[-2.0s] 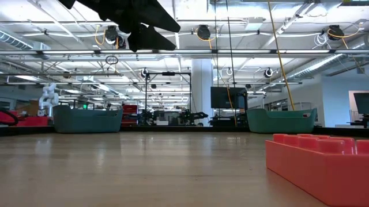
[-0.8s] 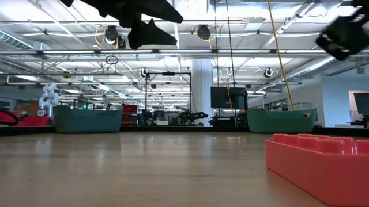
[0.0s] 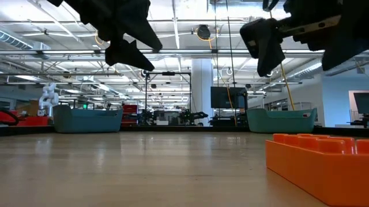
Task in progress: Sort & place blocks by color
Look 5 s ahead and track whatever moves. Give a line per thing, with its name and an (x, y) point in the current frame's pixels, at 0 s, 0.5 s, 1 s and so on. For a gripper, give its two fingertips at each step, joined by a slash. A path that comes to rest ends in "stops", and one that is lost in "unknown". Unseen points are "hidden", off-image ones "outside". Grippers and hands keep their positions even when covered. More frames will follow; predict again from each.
orange toy block: (324, 169) (324, 169) (320, 168) (310, 168) (275, 158) (217, 101) (172, 57) (179, 70) (184, 73) (188, 70) (187, 68)
robot's left gripper: (155, 69)/(162, 50) (137, 76)/(145, 56) (127, 75)/(135, 51) (126, 78)/(134, 56) (124, 79)/(132, 59) (137, 67)/(139, 51) (151, 59)/(153, 57) (171, 59)/(173, 62) (175, 68)/(179, 73) (180, 61)/(184, 66) (179, 62)/(184, 67)
robot's right gripper: (313, 62)/(261, 70) (346, 75)/(259, 77) (356, 133)/(251, 116) (329, 155)/(259, 141) (293, 155)/(259, 145) (210, 116)/(203, 110) (188, 64)/(188, 64) (194, 81)/(194, 77) (195, 68)/(195, 65) (200, 75)/(199, 72) (199, 73)/(199, 70)

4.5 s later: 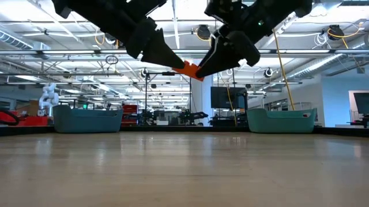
orange toy block: (188, 70) (187, 68) (186, 66) (184, 75) (179, 120) (178, 130) stops
robot's left gripper: (180, 61)/(184, 66) (179, 62)/(184, 67) (180, 62)/(184, 66) (180, 63)/(183, 65) (173, 75)/(176, 77) (176, 83)/(178, 84) (167, 95)/(174, 92) (171, 118)/(175, 119) (172, 122)/(177, 122) (172, 129)/(176, 130) (169, 130)/(172, 132)
robot's right gripper: (200, 75)/(199, 72) (199, 73)/(199, 70) (198, 73)/(198, 70) (196, 72)/(195, 69) (200, 78)/(202, 70) (216, 53)/(219, 47) (224, 35)/(228, 33) (237, 31)/(240, 30) (246, 23)/(249, 25) stops

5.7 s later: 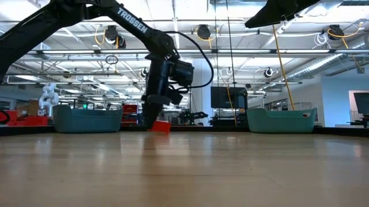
orange toy block: (159, 127) (137, 80) (108, 85) hidden hidden hidden hidden hidden hidden hidden hidden
robot's left gripper: (149, 127)/(149, 128) (130, 83)/(131, 84) (85, 94)/(87, 96) (79, 89)/(84, 95) (98, 65)/(105, 63) (57, 34)/(64, 26) outside outside outside outside outside
robot's right gripper: (247, 25)/(250, 26) (249, 29)/(252, 30) (249, 28)/(251, 29) (248, 26)/(250, 27) (248, 26)/(250, 27) (248, 27)/(251, 28) (246, 22)/(249, 24) (244, 18)/(247, 21) (244, 18)/(247, 21) (243, 17)/(247, 19) (242, 14)/(246, 18)

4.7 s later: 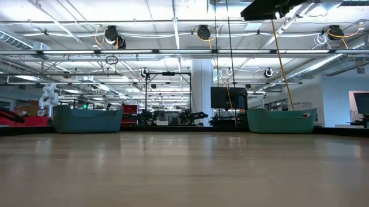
green toy block: hidden hidden hidden hidden hidden (83, 93) (193, 28) (202, 16) (203, 12) (203, 13) (218, 51)
robot's left gripper: outside outside outside outside outside (96, 102)/(101, 97) (197, 39)/(202, 32) (208, 24)/(212, 15) (210, 17)/(214, 8) (210, 18)/(215, 7) (199, 27)/(208, 10)
robot's right gripper: (242, 15)/(246, 18) (242, 14)/(246, 18) (242, 13)/(246, 17) (242, 14)/(246, 17) (242, 14)/(246, 17) (242, 12)/(246, 17) outside/(229, 3) outside/(212, 5) outside/(200, 9) outside/(202, 5) (210, 45)/(209, 45)

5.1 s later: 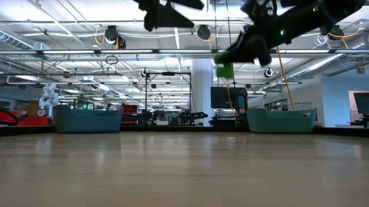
green toy block: (224, 65) (260, 72) (281, 91) hidden hidden hidden hidden hidden hidden hidden hidden
robot's left gripper: (195, 26)/(203, 9) (194, 15)/outside outside (193, 3)/outside (193, 18)/(198, 8) (192, 28)/(198, 20) (204, 23)/(208, 12) (197, 41)/(201, 34) (175, 51)/(177, 43) (134, 43)/(134, 42) (108, 53)/(108, 53)
robot's right gripper: (218, 58)/(218, 55) (249, 69)/(252, 65) (279, 93)/(282, 90) (277, 96)/(288, 90) (246, 82)/(250, 89) (236, 48)/(235, 53) (242, 31)/(240, 38) (247, 19)/(243, 28) (247, 25)/(243, 32) (262, 32)/(261, 33) (284, 45)/(284, 45)

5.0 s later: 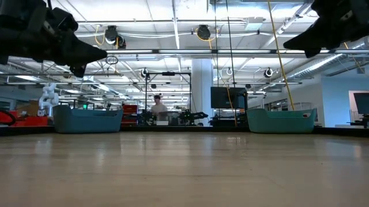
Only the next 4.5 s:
robot's left gripper: (108, 53)/(108, 53) (98, 59)/(98, 59) (92, 64)/(92, 64) (89, 63)/(89, 63) (91, 55)/(91, 55) (90, 62)/(90, 62) stops
robot's right gripper: (284, 45)/(284, 45) (296, 45)/(296, 45) (296, 47)/(296, 47) (294, 52)/(294, 52) stops

